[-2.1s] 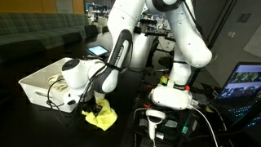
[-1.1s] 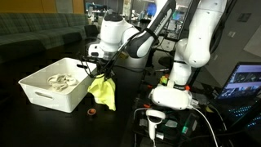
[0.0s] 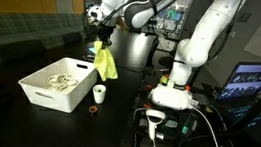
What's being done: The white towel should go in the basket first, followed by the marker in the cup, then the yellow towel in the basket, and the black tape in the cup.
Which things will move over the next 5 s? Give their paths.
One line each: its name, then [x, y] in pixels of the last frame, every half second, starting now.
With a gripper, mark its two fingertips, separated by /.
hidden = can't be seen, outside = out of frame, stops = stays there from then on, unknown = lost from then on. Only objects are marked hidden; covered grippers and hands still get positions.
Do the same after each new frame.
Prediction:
yellow towel: [105, 62] [95, 58] [86, 53] [76, 50] [70, 55] [67, 59] [64, 61] [63, 64] [66, 74] [66, 86] [66, 86]
gripper: [101, 46]/[102, 48] [94, 32]/[95, 34] [81, 31]/[83, 33] [71, 35]/[72, 37] [63, 40]/[64, 42] [58, 43]/[61, 45] [54, 45]/[56, 47] [51, 47]/[54, 49] [57, 45]/[65, 50] [62, 44]/[75, 52] [71, 50]/[83, 57]

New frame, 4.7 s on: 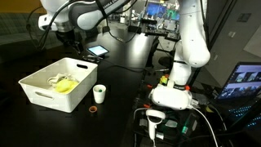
gripper: [67, 47]/[79, 54] [76, 54]/[87, 61] [83, 63]/[93, 69] [89, 71]/[96, 79] [91, 78]/[97, 88] [87, 83]/[95, 94] [83, 91]/[94, 102] [81, 101]/[93, 111] [85, 103]/[96, 112] [88, 106]/[99, 113] [90, 108]/[103, 115]

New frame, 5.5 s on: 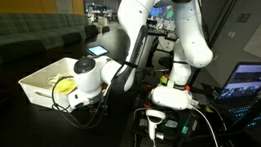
black tape roll with orange core: [93, 110] [93, 110] [93, 110] [93, 110] [93, 110] [93, 110] [93, 110] [92, 109] [92, 108] [93, 104] [94, 98]
gripper: [89, 111]/[103, 115] [81, 112]/[98, 112] [82, 113]/[98, 111] [84, 113]/[99, 110] [85, 113]/[99, 110] [85, 111]/[99, 109] [86, 110]/[99, 108] [88, 110]/[96, 109] [88, 110]/[96, 108] [89, 105]/[97, 104] [89, 98]/[97, 98]

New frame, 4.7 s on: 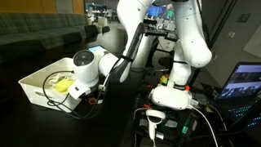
black tape roll with orange core: [93, 101] [94, 96] [96, 89] [98, 83] [99, 83] [99, 84] [99, 85] [98, 87] [98, 87] hidden hidden
gripper: [89, 101]/[97, 101] [90, 95]/[98, 96] [93, 90]/[101, 91] [94, 82]/[101, 84] [96, 79]/[103, 80] [95, 80]/[102, 81] [96, 84]/[102, 85] [95, 86]/[102, 87] [94, 86]/[102, 87] [93, 84]/[101, 85] [94, 78]/[106, 81]

